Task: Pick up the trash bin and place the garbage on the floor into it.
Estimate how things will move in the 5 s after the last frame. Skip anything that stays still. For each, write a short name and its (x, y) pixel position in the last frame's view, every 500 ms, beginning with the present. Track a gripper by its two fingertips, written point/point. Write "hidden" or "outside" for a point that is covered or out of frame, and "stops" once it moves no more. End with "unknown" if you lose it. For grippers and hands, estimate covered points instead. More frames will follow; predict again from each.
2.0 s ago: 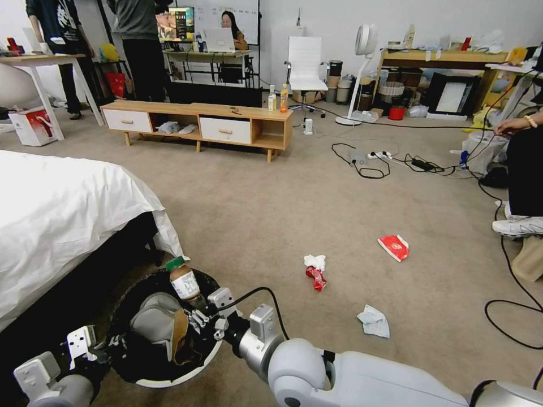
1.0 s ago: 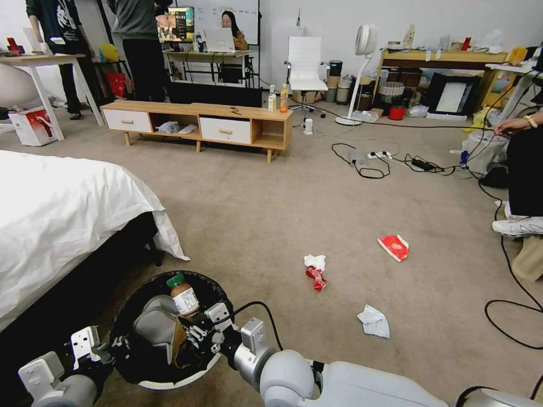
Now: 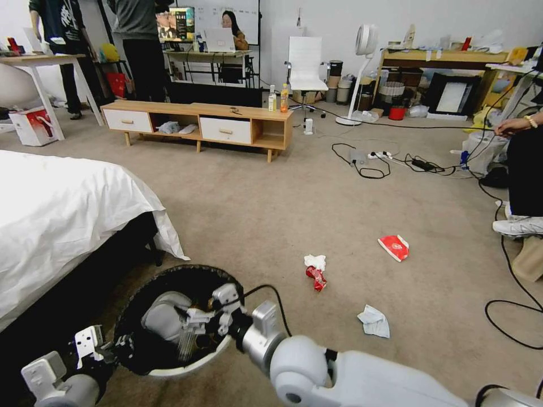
trash bin with black liner: (179, 321) (171, 328) (168, 332) (167, 331) (165, 333) (163, 335) (165, 335) stops
plastic bottle with green cap: (190, 334) (181, 335) (178, 336) (178, 336) (175, 337) (172, 339) (174, 338) (176, 339) stops
robot's left gripper: (129, 331)/(129, 331) (123, 335)/(124, 334) (124, 335)/(124, 335) (124, 335)/(125, 334) (116, 339)/(116, 339) (117, 338)/(117, 338) (120, 338)/(120, 338) (121, 338)/(121, 338) stops
robot's right gripper: (215, 281)/(179, 303) (225, 239)/(186, 254) (223, 234)/(184, 248) (277, 176)/(239, 183) (379, 176)/(339, 182) (449, 212)/(399, 216) (457, 255)/(434, 255) (446, 257)/(446, 257) (492, 266)/(468, 264) (508, 276)/(451, 267) (506, 281)/(444, 270)

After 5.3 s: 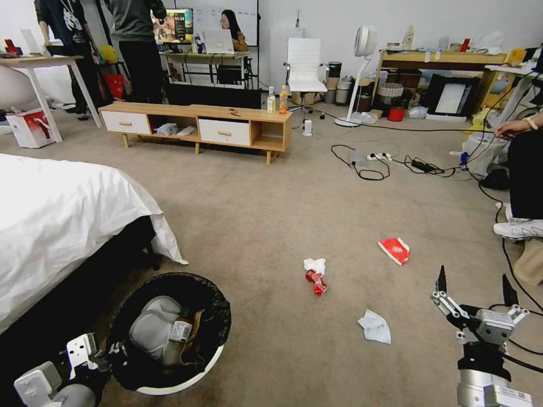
trash bin with black liner: (169, 333) (170, 334) (171, 335) (171, 336) (170, 338) (171, 340) (170, 342) (169, 344) (168, 347) stops
plastic bottle with green cap: (178, 337) (178, 338) (179, 338) (179, 340) (177, 343) (179, 344) (176, 346) (176, 349) (175, 352) stops
light blue face mask: (375, 327) (391, 366) (400, 389) stops
robot's left gripper: (124, 337)/(125, 337) (125, 338)/(125, 338) (126, 339)/(126, 339) (127, 340)/(127, 340) (125, 342)/(126, 342) (127, 344)/(127, 343) (125, 345)/(125, 345) (123, 348)/(124, 348) (124, 352)/(124, 351) stops
robot's right gripper: (504, 281)/(443, 271) (503, 281)/(442, 271) (501, 277)/(441, 269) (496, 276)/(437, 269) (457, 294)/(408, 290) (426, 323)/(384, 323) (428, 364)/(387, 365) (426, 383)/(387, 383) (431, 384)/(393, 382) (439, 391)/(401, 388) (435, 392)/(398, 389)

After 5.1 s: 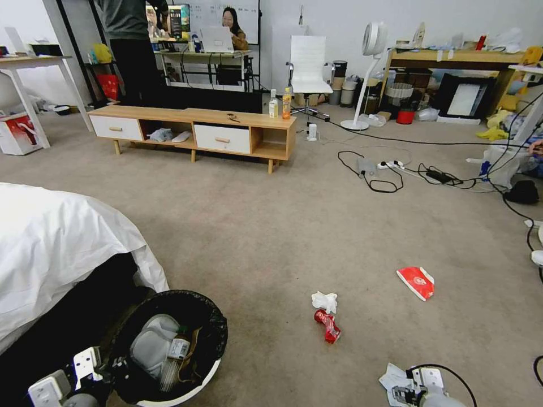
robot's right gripper: (434, 392)/(397, 389) (429, 389)/(393, 387) (422, 387)/(387, 386) (419, 385)/(385, 384) (417, 386)/(383, 386) (414, 387)/(381, 386) (408, 385)/(380, 386) (408, 386)/(380, 387) (412, 389)/(383, 391) (410, 393)/(395, 394) (409, 396)/(409, 396)

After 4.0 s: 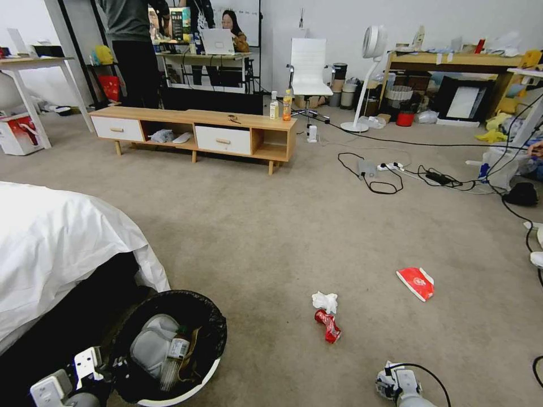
trash bin with black liner: (169, 348) (169, 347) (168, 346) (168, 345) (168, 345) (169, 344) (168, 341) (171, 331) (172, 328) (172, 325) (171, 323)
plastic bottle with green cap: (176, 355) (176, 354) (176, 353) (176, 352) (176, 352) (176, 350) (176, 346) (181, 335) (182, 332) (182, 328) (182, 326)
light blue face mask: (396, 386) (395, 384) (394, 381) (393, 373) (393, 355) (389, 327) (365, 272) (333, 226) (255, 206) (201, 249) (184, 281)
robot's left gripper: (126, 353)/(126, 353) (125, 351)/(125, 351) (126, 350)/(127, 349) (125, 350)/(126, 350) (126, 350)/(126, 350) (126, 349)/(127, 349) (125, 345)/(125, 344) (128, 335)/(128, 334) (129, 330)/(129, 330) (128, 327)/(129, 326) (127, 325)/(128, 325)
robot's right gripper: (412, 389)/(383, 391) (410, 393)/(395, 394) (409, 396)/(409, 396) (394, 384)/(394, 384) (396, 362)/(396, 362) (392, 336)/(392, 336) (364, 275)/(364, 275) (333, 230)/(332, 230) (254, 213)/(254, 213) (200, 261)/(199, 262) (185, 294)/(185, 294)

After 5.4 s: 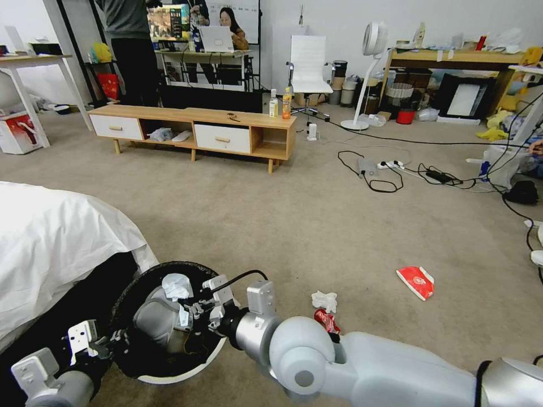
trash bin with black liner: (171, 322) (172, 322) (173, 325) (173, 325) (173, 325) (169, 329) (161, 334) (156, 338) (157, 340) (163, 338) (165, 339)
plastic bottle with green cap: (182, 326) (182, 326) (183, 329) (184, 329) (184, 329) (179, 333) (171, 338) (165, 343) (165, 344) (171, 341) (173, 341)
light blue face mask: (179, 294) (185, 306) (195, 306) (189, 328) (189, 337) (186, 339) (178, 344) (174, 348) (174, 349) (180, 347) (183, 347)
robot's left gripper: (129, 324)/(129, 324) (129, 324)/(130, 324) (131, 326)/(131, 326) (131, 327)/(131, 327) (130, 328)/(131, 328) (130, 330)/(131, 329) (122, 334)/(122, 333) (106, 344)/(107, 344) (110, 345)/(111, 345) (116, 343)/(116, 342) (119, 343)/(119, 343)
robot's right gripper: (182, 304)/(182, 305) (189, 314)/(189, 314) (209, 312)/(191, 320) (219, 304)/(183, 321) (220, 290)/(181, 307) (218, 280)/(178, 296) (295, 205)/(257, 208) (408, 160)/(367, 154) (463, 199)/(407, 200) (474, 244)/(414, 242) (469, 265)/(410, 261)

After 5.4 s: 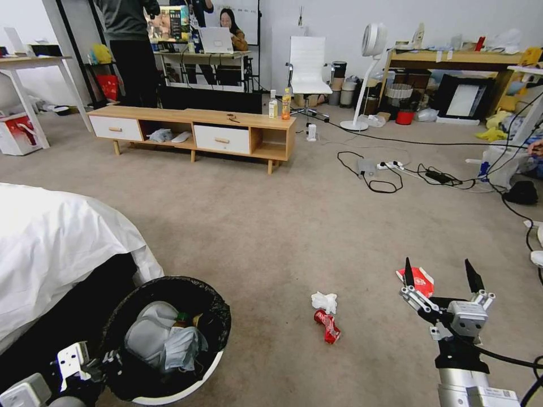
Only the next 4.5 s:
robot's right gripper: (467, 266)/(408, 263) (469, 263)/(410, 260) (460, 261)/(403, 262) (433, 271)/(385, 272) (372, 315)/(334, 321) (380, 332)/(344, 338) (369, 345)/(335, 351) (357, 350)/(326, 356) (357, 357)/(328, 363) (354, 362)/(326, 368)

